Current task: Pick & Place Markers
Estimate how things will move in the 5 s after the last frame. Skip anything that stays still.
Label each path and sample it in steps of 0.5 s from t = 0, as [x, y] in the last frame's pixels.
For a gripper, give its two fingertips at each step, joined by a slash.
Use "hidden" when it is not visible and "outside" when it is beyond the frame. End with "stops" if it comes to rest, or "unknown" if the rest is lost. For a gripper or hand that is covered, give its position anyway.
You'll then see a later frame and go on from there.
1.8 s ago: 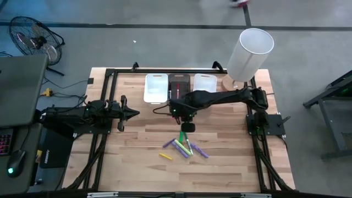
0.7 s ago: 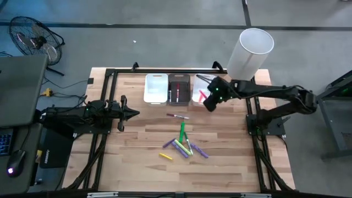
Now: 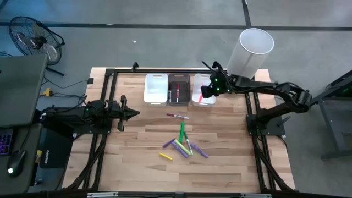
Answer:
robot's right gripper: [203, 93]/[205, 92] [200, 97]/[204, 96] [199, 119]/[200, 116] [204, 138]/[204, 133] [201, 145]/[201, 141] [197, 149]/[199, 142] [198, 150]/[200, 143] [200, 154]/[202, 147] [201, 157]/[203, 151] [202, 156]/[204, 151] [204, 154]/[204, 152]

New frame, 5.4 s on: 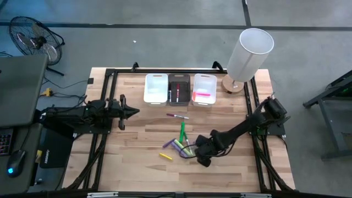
purple marker: [201, 147] [187, 133] [174, 120] [162, 108] [160, 105] [158, 102] [158, 102] [157, 100] [155, 95] [154, 91] [157, 89]
robot's left gripper: [139, 110]/[139, 110] [138, 104]/[138, 110] [142, 101]/[142, 107] [151, 98]/[151, 104] [158, 94]/[158, 100] [160, 94]/[161, 97] [160, 95]/[161, 96] [160, 95]/[161, 96] [158, 87]/[158, 89] [155, 83]/[156, 84] [157, 77]/[160, 78]
robot's right gripper: [205, 150]/[206, 149] [192, 142]/[192, 141] [169, 124]/[170, 122] [161, 111]/[162, 109] [159, 106]/[159, 104] [159, 107]/[159, 105] [159, 107]/[159, 105] [162, 109]/[164, 101] [183, 107]/[187, 98] [188, 113]/[192, 105] [188, 116]/[193, 108]

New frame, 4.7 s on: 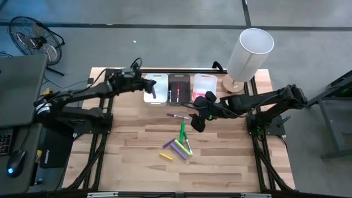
purple marker: [153, 90] [159, 88] [166, 95] stops
robot's left gripper: [155, 81]/[157, 81] [158, 78]/[161, 79] [156, 80]/[158, 82] [150, 98]/[152, 100] [149, 113]/[150, 116] [152, 117]/[153, 120] stops
robot's right gripper: [188, 115]/[193, 107] [188, 116]/[193, 108] [190, 117]/[194, 108] [190, 120]/[196, 113] [189, 127]/[195, 121] [190, 136]/[196, 131] [188, 149]/[195, 144] [187, 150]/[193, 146] [192, 147]/[196, 144] stops

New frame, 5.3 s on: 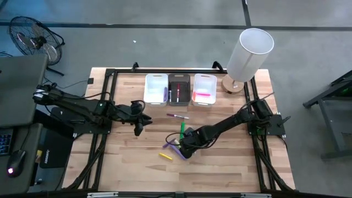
white marker with green cap: [189, 143] [189, 143] [192, 142] [192, 128] [185, 111] [177, 106] [175, 103] [172, 102] [171, 102] [171, 104] [170, 105]
robot's left gripper: [151, 119]/[152, 122] [151, 119]/[152, 122] [152, 119]/[152, 122] [155, 118]/[155, 121] [160, 111]/[160, 115] [169, 98]/[169, 105] [170, 94]/[170, 100] [170, 94]/[170, 100] [170, 96]/[170, 99] [171, 98]/[171, 99] [171, 99]/[171, 100]
robot's right gripper: [191, 146]/[194, 144] [196, 147]/[196, 147] [198, 145]/[199, 145] [196, 138]/[197, 138] [187, 115]/[187, 114] [178, 109]/[178, 109] [177, 107]/[177, 107] [174, 106]/[174, 106] [172, 106]/[172, 105] [172, 106]/[172, 106] [177, 105]/[177, 103]

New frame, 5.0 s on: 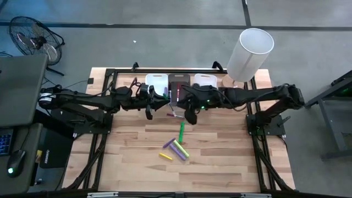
white marker with green cap: [170, 105] [169, 94] [174, 91] [178, 89] [173, 92] [172, 92] hidden hidden [172, 92] stops
robot's left gripper: [171, 99]/[171, 100] [172, 88]/[172, 89] [179, 83]/[180, 83] [180, 81]/[181, 81] [176, 82]/[179, 83] [176, 83]/[180, 85] [170, 93]/[173, 95] [161, 106]/[164, 108] [156, 106]/[158, 108] [152, 109]/[154, 111] [147, 110]/[147, 112]
robot's right gripper: [177, 105]/[177, 103] [203, 102]/[207, 98] [211, 109]/[214, 105] [211, 122]/[214, 118] [209, 125]/[212, 121] [209, 126]/[212, 121] [209, 127]/[212, 122] [207, 127]/[209, 122] [195, 130]/[197, 125] [183, 125]/[185, 120] [172, 117]/[173, 112]

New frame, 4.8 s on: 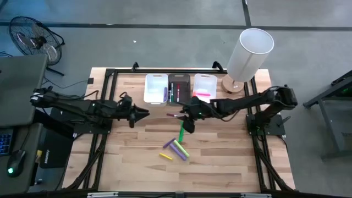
white marker with green cap: [172, 92] [172, 92] [172, 92] [172, 92] [173, 92] [174, 92] [176, 93] [178, 93] [180, 93] stops
robot's left gripper: [149, 111]/[149, 114] [144, 108]/[144, 111] [145, 110]/[144, 112] [145, 110]/[144, 113] [145, 111]/[144, 114] [145, 111]/[144, 114] [145, 112]/[144, 115] [144, 113]/[144, 116] [144, 113]/[144, 116] [144, 115]/[144, 118] [144, 117]/[143, 120]
robot's right gripper: [178, 118]/[179, 113] [171, 119]/[172, 114] [176, 117]/[177, 113] [177, 119]/[177, 114] [178, 119]/[178, 114] [179, 120]/[179, 115] [180, 121]/[181, 117] [182, 123]/[183, 119] [182, 120]/[184, 116] [184, 124]/[187, 120] [186, 123]/[190, 120]

